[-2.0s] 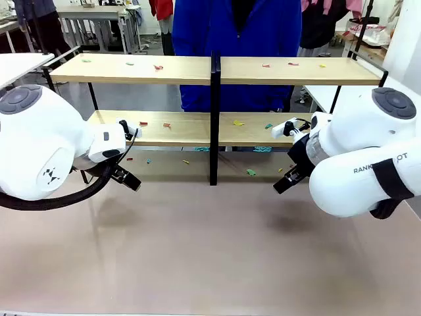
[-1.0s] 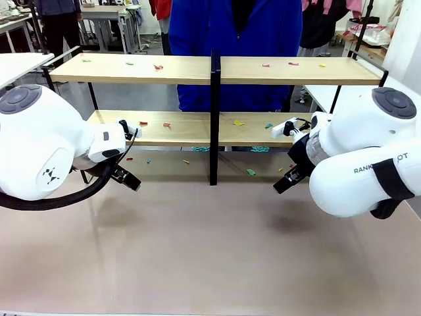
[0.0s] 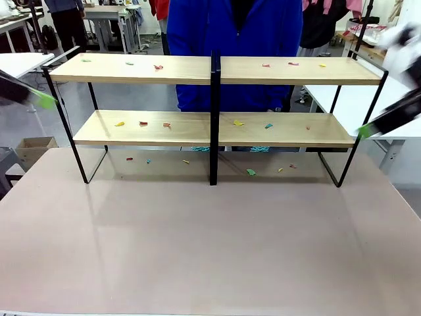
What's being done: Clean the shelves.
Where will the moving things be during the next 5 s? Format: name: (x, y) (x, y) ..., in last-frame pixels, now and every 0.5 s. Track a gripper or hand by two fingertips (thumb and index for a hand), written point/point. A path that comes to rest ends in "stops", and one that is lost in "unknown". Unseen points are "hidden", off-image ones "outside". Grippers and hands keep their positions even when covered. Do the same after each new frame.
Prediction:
turquoise duster: (259, 146) (247, 111) (234, 75) (222, 39) (247, 18) (271, 4) (302, 10) (303, 22) (301, 20) (297, 18) (297, 18)
hand on the right: outside outside outside (253, 41)/(245, 49) (258, 15)/(254, 22) (268, 3)/(264, 9) (282, 14)/(275, 22) outside outside outside outside
robot's left gripper: (53, 106)/(33, 92) outside outside outside outside (7, 75)/outside stops
robot's right gripper: (382, 118)/(358, 134) outside outside outside outside/(418, 57) outside/(410, 63) outside/(409, 63) outside/(409, 63) (389, 54)/(368, 29) (348, 44)/(335, 4) (309, 55)/(298, 15)

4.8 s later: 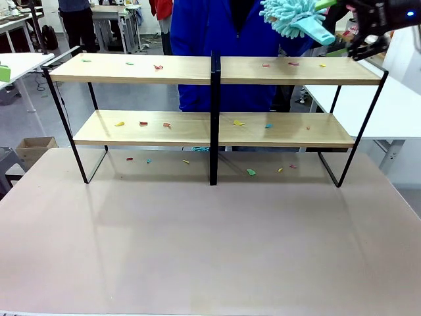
turquoise duster: (297, 18) (297, 18) (297, 18) (326, 15) (355, 11) (385, 8) hidden hidden hidden hidden (303, 158)
turquoise duster: (201, 146) (202, 146) (202, 146) hidden hidden hidden hidden (205, 145) (229, 100) (225, 90) (220, 80)
hand on the left: outside outside outside outside outside (197, 147)/(193, 151) (195, 147)/(191, 151) (196, 146)/(193, 151) (214, 99)/(212, 109) (202, 77)/(198, 85) (190, 55)/(184, 61)
hand on the right: outside outside outside outside outside (274, 148)/(276, 152) (271, 149)/(275, 153) (264, 148)/(267, 152) (246, 109)/(241, 117) outside outside
robot's right gripper: (321, 55)/(310, 14) (303, 46)/(296, 20) (303, 35)/(300, 20) (301, 34)/(299, 28) (315, 26)/(314, 20) outside outside outside outside outside (399, 171)/(401, 172)

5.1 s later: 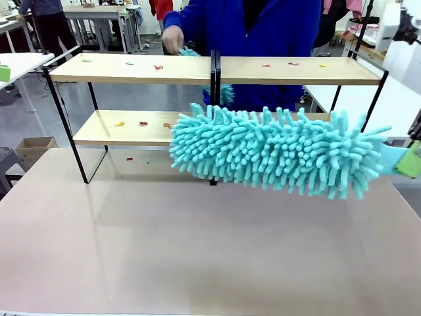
turquoise duster: (304, 153) (257, 178) (312, 157) (332, 155) (352, 154) (372, 153) (365, 158) (309, 205) (288, 212) (240, 207) (187, 199)
turquoise duster: (204, 71) (189, 86) (191, 96) (165, 97) (138, 99) (112, 100) (99, 101) (141, 84) (183, 127) hidden hidden
yellow paper scrap: (120, 124) (120, 124) (120, 124) hidden hidden hidden (66, 167) stops
red paper scrap: (143, 123) (143, 123) (143, 123) hidden hidden hidden (72, 160) stops
orange paper scrap: (166, 124) (166, 124) (166, 124) hidden hidden hidden (91, 164) stops
hand on the left: (182, 49)/(176, 54) (180, 53)/(172, 58) (188, 61)/(182, 65) (173, 63)/(166, 67) (157, 65)/(150, 69) (141, 67)/(134, 71) (149, 68)/(141, 72) (166, 66)/(159, 70) (180, 106)/(175, 112) outside outside
robot's right gripper: (399, 172)/(402, 173) (294, 182)/(292, 183) outside outside outside outside outside (357, 225)/(353, 227) (298, 233)/(293, 235) (245, 232)/(239, 234) (205, 217)/(200, 219)

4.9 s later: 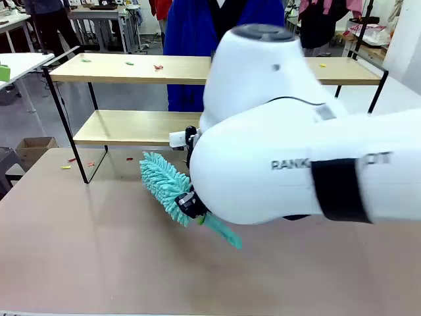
turquoise duster: (187, 199) (186, 199) (185, 192) (199, 184) (194, 182) (189, 181) (180, 178) (158, 174) (139, 174) (121, 173) (100, 175)
turquoise duster: hidden hidden (207, 65) (209, 21) (165, 21) (120, 21) (101, 27) (185, 58) hidden hidden hidden
crumpled red paper scrap: (159, 67) (159, 67) (159, 67) (159, 67) (117, 107) (76, 148) (43, 180) stops
orange paper scrap: (91, 164) (91, 164) (91, 164) (91, 164) (91, 164) (91, 164) (91, 164) (91, 164) (91, 164) (91, 164) (61, 171)
hand on the left: outside outside (193, 54)/(186, 58) (196, 8)/(193, 24) (166, 6)/(167, 19) (137, 5)/(140, 15) (121, 10)/(124, 19) (160, 45)/(153, 52) outside outside outside
robot's right gripper: (204, 217)/(199, 219) (202, 218)/(197, 220) (197, 207)/(193, 208) (206, 198)/(202, 198) (197, 198)/(192, 198) (189, 198)/(185, 198) (182, 195)/(178, 195) (162, 193)/(158, 193) (148, 189)/(144, 190) (130, 190)/(126, 191) (109, 191)/(104, 192)

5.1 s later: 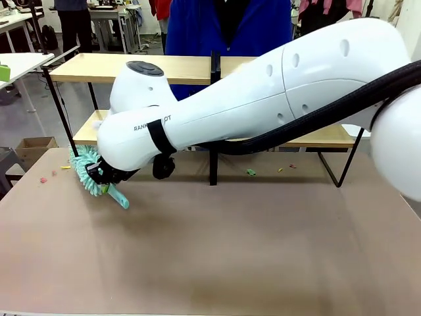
turquoise duster: (96, 175) (110, 175) (144, 188) (193, 180) (225, 152) (220, 133) (212, 143) (171, 174) (144, 192) (144, 190) (137, 182)
turquoise duster: hidden hidden hidden hidden (255, 40) (293, 44) (319, 41) (313, 25) (295, 66) (275, 144) hidden
red paper scrap: hidden hidden hidden hidden (266, 66) hidden hidden hidden (340, 159) stops
pink paper scrap: hidden hidden hidden hidden (293, 64) hidden hidden hidden (337, 157) stops
small yellow paper scrap: hidden hidden hidden hidden (322, 65) (322, 65) hidden hidden (324, 170) stops
hand on the left: outside outside (217, 55)/(210, 61) (228, 34)/(221, 43) (253, 14)/(246, 28) (283, 20)/(278, 34) (298, 26)/(294, 37) (285, 26)/(280, 34) (276, 26)/(272, 33) outside outside
robot's right gripper: (109, 189)/(104, 189) (123, 188)/(118, 188) (154, 199)/(149, 199) (228, 210)/(225, 210) (255, 172)/(252, 172) (252, 166)/(250, 165) (245, 176)/(243, 176) (173, 216)/(169, 217) (171, 211)/(167, 212) (157, 202)/(152, 203) (147, 198)/(143, 198)

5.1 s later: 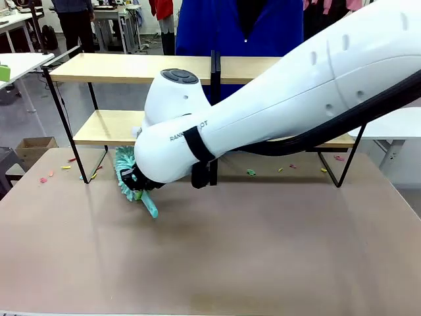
turquoise duster: (134, 180) (111, 182) (100, 181) (115, 180) (151, 186) (188, 193) (237, 164) (250, 131) (374, 35) hidden hidden
turquoise duster: hidden hidden hidden hidden hidden (237, 100) (270, 106) (297, 101) (321, 101) (291, 97) (235, 124)
blue paper scrap: (81, 178) (81, 178) hidden (31, 192) stops
hand on the left: outside outside outside outside outside outside (268, 82)/(262, 90) (286, 84)/(281, 91) (298, 82)/(292, 88) (261, 84)/(253, 89) outside
robot's right gripper: (142, 196)/(138, 196) (119, 198)/(115, 198) (108, 196)/(103, 196) (115, 193)/(111, 193) (154, 201)/(149, 201) (212, 210)/(208, 209) (276, 182)/(273, 182) (275, 162)/(273, 161) outside outside outside

